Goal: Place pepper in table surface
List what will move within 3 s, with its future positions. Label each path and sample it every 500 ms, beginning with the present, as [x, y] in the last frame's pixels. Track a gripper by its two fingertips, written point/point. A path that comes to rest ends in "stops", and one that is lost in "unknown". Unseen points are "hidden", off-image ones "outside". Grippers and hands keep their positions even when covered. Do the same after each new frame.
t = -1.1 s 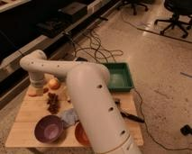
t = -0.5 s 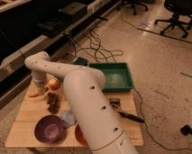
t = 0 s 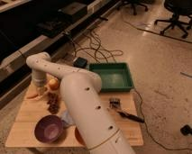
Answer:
red chili pepper: [37, 94] [35, 96] [35, 97] [35, 97] stops
robot's right gripper: [37, 94]/[37, 93] [35, 95]/[35, 94] [36, 95]/[34, 94] [37, 96]/[35, 95] [36, 96]/[35, 95] [39, 99]/[32, 93] [42, 101]/[30, 90]

